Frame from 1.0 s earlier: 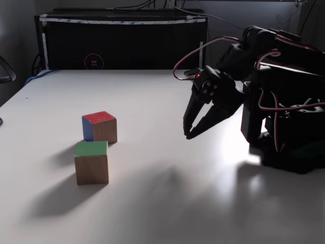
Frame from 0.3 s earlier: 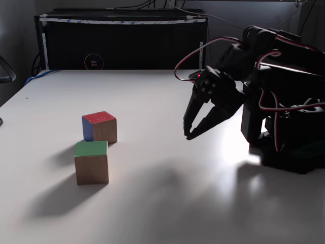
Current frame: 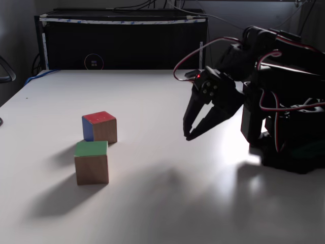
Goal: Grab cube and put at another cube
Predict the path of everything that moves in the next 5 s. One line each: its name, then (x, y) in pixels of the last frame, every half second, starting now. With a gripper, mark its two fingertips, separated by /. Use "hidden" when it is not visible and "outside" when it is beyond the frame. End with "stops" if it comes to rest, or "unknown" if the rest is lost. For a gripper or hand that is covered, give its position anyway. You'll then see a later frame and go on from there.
green-topped wooden cube: (91, 163) (91, 163) (91, 163) (91, 163) (91, 163) (91, 161) (90, 160) (90, 131) (90, 95) (83, 82) (81, 86)
gripper: (188, 139)/(188, 139) (174, 109)/(164, 102) (146, 105)/(106, 90) (129, 130)/(74, 123) (116, 153)/(61, 152) (112, 169)/(63, 171) (104, 165)/(76, 165) (100, 152)/(72, 149) (104, 103)/(76, 95) (94, 91)/(69, 83) (90, 96)/(66, 89)

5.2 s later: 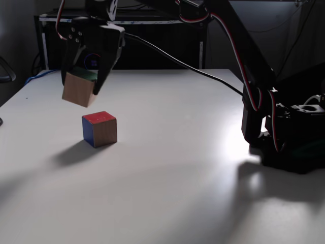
green-topped wooden cube: (81, 87) (95, 99) (98, 104) (98, 106) stops
gripper: (93, 94)/(70, 88) (110, 107)/(88, 105) (111, 109)/(88, 107) (112, 113)/(83, 111) (111, 106)/(75, 102) (120, 83)/(78, 75) (158, 44)/(113, 16) (163, 76)/(156, 67) (174, 134)/(174, 133) (192, 152)/(192, 152) (193, 152)/(193, 152)

